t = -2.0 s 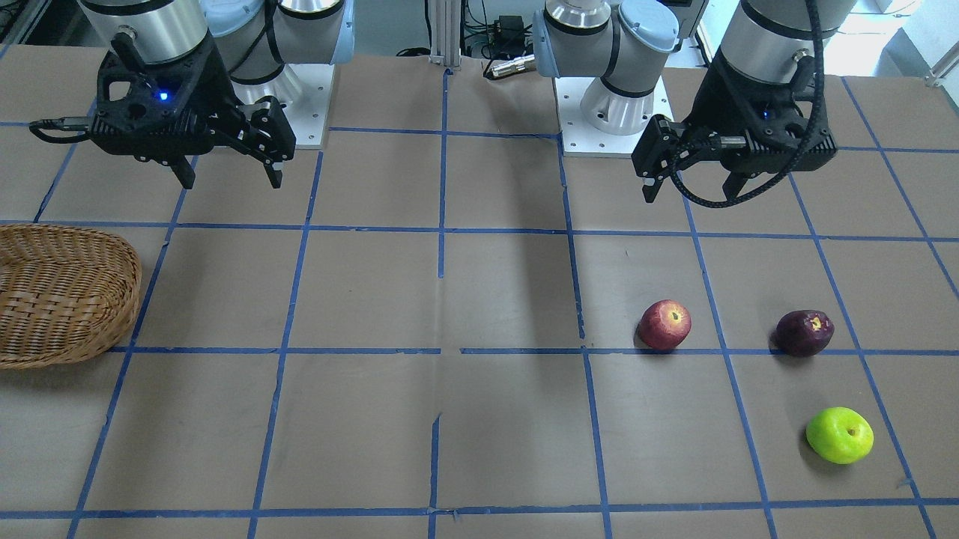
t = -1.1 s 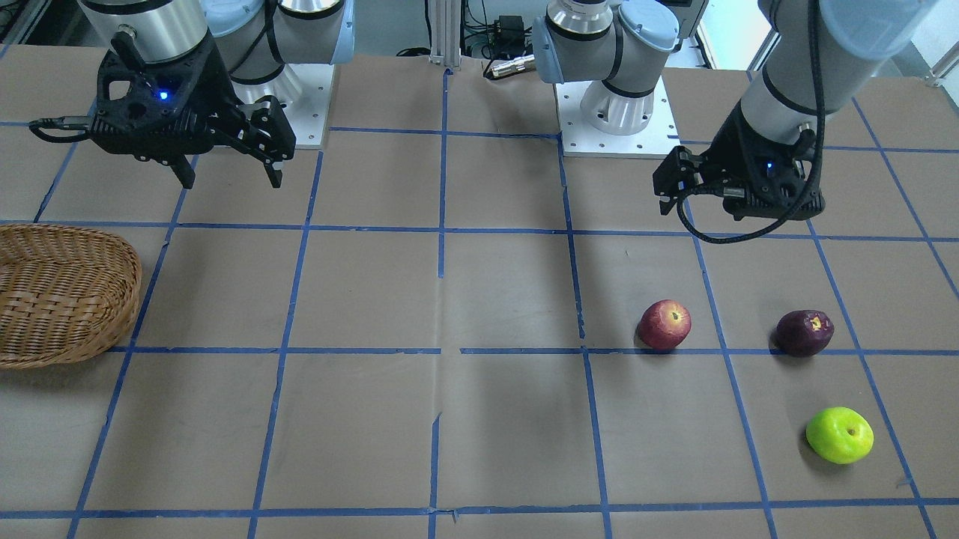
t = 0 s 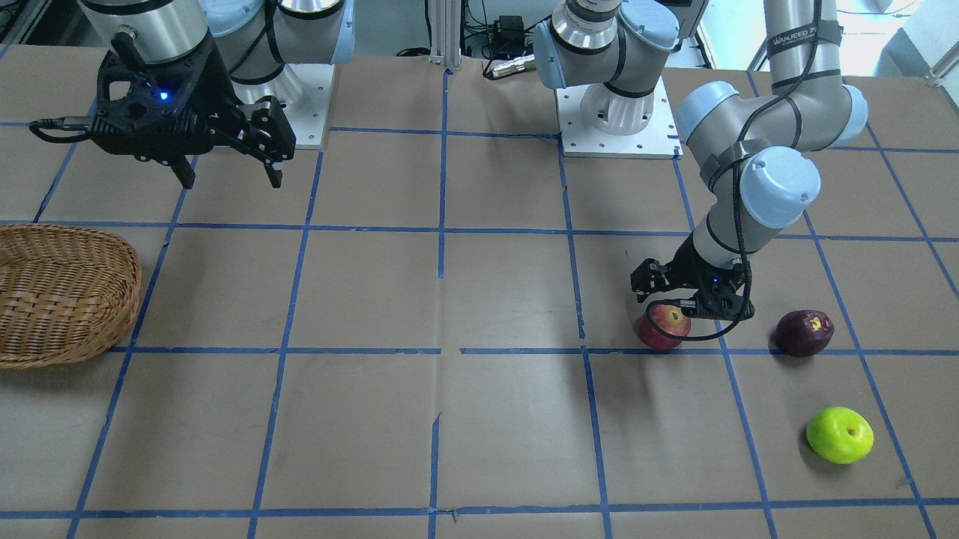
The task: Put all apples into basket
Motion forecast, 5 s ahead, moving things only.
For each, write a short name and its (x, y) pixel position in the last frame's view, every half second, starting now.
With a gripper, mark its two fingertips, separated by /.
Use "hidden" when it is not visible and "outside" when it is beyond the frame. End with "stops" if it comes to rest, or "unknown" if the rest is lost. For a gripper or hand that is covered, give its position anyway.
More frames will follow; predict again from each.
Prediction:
red apple: (664, 325) (664, 325) (651, 327) (606, 336) (543, 346) (448, 356) (441, 367) stops
robot's left gripper: (691, 301)/(639, 298) (686, 317)/(636, 312) (684, 322)/(634, 319) (674, 327)/(633, 328) (553, 334)/(511, 341) (468, 346)/(424, 351) (477, 358)/(423, 363) (607, 357)/(548, 361) (789, 328)/(732, 329) (849, 321)/(795, 319) (850, 328)/(798, 325)
robot's right gripper: (276, 184)/(196, 184) (276, 184)/(196, 184) (276, 184)/(196, 184) (276, 184)/(196, 184) (276, 184)/(196, 184) (276, 184)/(196, 184) (276, 184)/(196, 184) (295, 220)/(217, 220) (409, 329)/(342, 328) (472, 356)/(414, 353) (476, 364)/(421, 362)

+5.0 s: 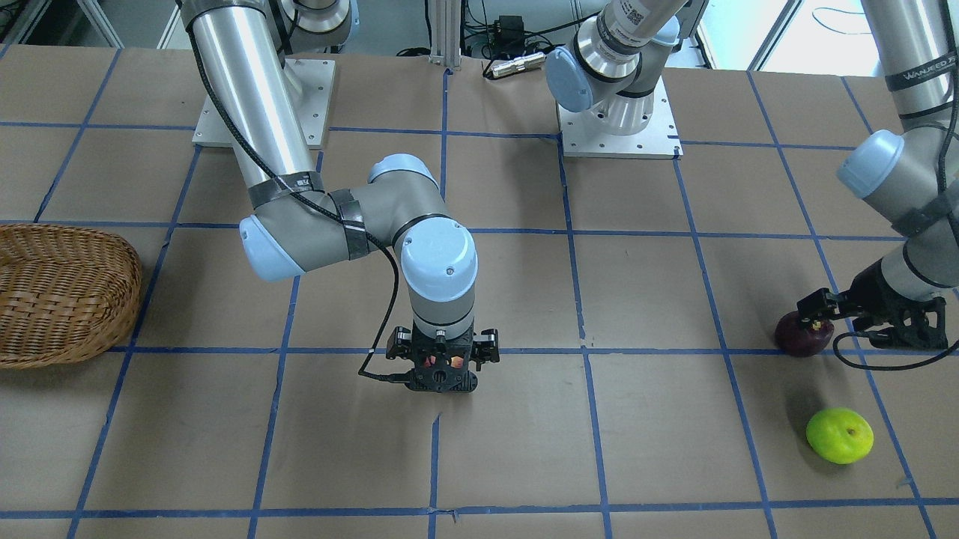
red apple: (441, 367) (441, 367) (404, 369) (340, 372) (276, 376) hidden hidden hidden hidden (2, 295) (2, 295)
dark purple apple: (803, 332) (803, 332) (790, 336) (767, 342) (745, 347) (607, 352) (469, 356) (459, 357) (449, 357) (441, 358) (441, 358)
robot's left gripper: (850, 328)/(798, 325) (834, 336)/(785, 332) (825, 338)/(778, 334) (826, 340)/(785, 336) (764, 348)/(721, 347) (594, 357)/(549, 363) (493, 353)/(449, 360) (463, 351)/(418, 359) (517, 364)/(463, 372) (705, 379)/(653, 380) (830, 380)/(773, 377)
robot's right gripper: (476, 364)/(421, 362) (473, 366)/(421, 365) (472, 368)/(425, 367) (460, 376)/(411, 373) (310, 372)/(251, 370) (102, 321)/(39, 325) outside outside outside outside (98, 285)/(24, 292)

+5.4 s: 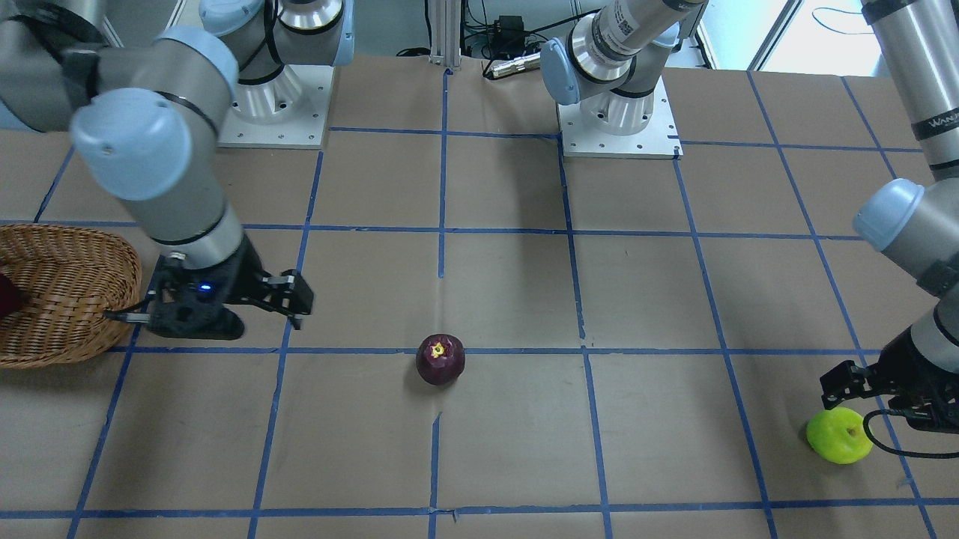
dark purple apple: (441, 358) (441, 358) (441, 358) (441, 358) (426, 356) (337, 337) (189, 307) (61, 284) (29, 289) (19, 293) (19, 295)
green apple: (839, 434) (839, 434) (839, 434) (839, 434) (845, 436) (816, 429) (645, 401) (480, 373) (441, 355) (429, 348) (429, 347)
robot's left gripper: (887, 409)/(826, 404) (882, 421)/(824, 416) (870, 426)/(816, 421) (863, 436)/(811, 431) (863, 440)/(814, 436) (842, 428)/(794, 425) (666, 399)/(617, 406) (499, 362)/(449, 373) (457, 343)/(409, 354) (470, 345)/(416, 357) (559, 329)/(500, 339)
robot's right gripper: (295, 323)/(229, 321) (452, 347)/(394, 338) (472, 353)/(416, 343) (470, 359)/(416, 349) (463, 362)/(418, 353) (376, 336)/(326, 325) (195, 298)/(140, 297) (89, 273)/(35, 280) (56, 275)/(3, 284) (43, 283)/outside (48, 280)/outside

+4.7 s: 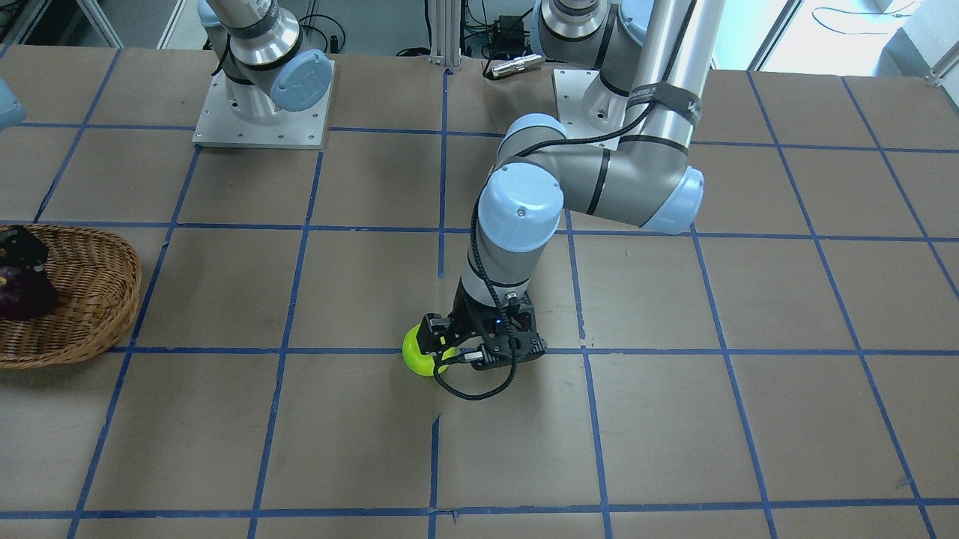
green apple: (429, 347) (429, 347) (429, 347) (429, 347) (429, 347) (428, 348) (426, 349) (405, 347) (276, 323) (146, 299) (54, 288)
robot's left gripper: (496, 347)/(440, 358) (616, 296)/(554, 304) (689, 202)/(621, 209) (696, 191)/(629, 198) (701, 187)/(634, 195) (701, 188)/(634, 195) (708, 187)/(640, 195) (713, 187)/(642, 191) stops
robot's right gripper: (43, 281)/outside (70, 281)/(6, 292) (215, 299)/(155, 304) (366, 319)/(308, 315) (450, 350)/(392, 344) (461, 355)/(406, 350) (455, 354)/(403, 350) (434, 355)/(383, 351) (289, 319)/(231, 322) (136, 289)/(75, 300) (86, 284)/(29, 301)

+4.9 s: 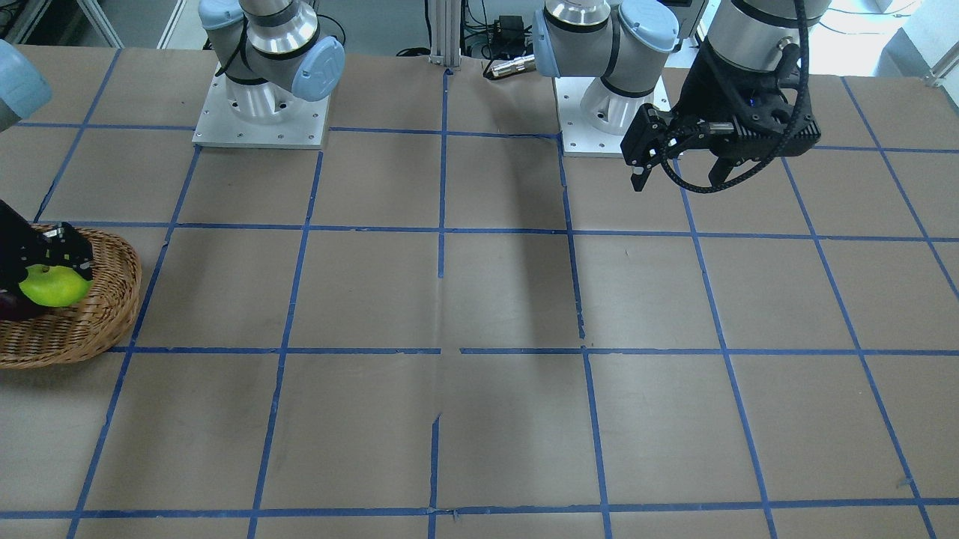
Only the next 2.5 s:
green apple: (54, 281) (55, 304) (60, 309) (68, 303) stops
robot's right gripper: (89, 279)/(31, 295) (84, 289)/(21, 308) (71, 249)/outside (106, 182)/(30, 188) (235, 166)/(158, 160) (274, 184)/(194, 178)

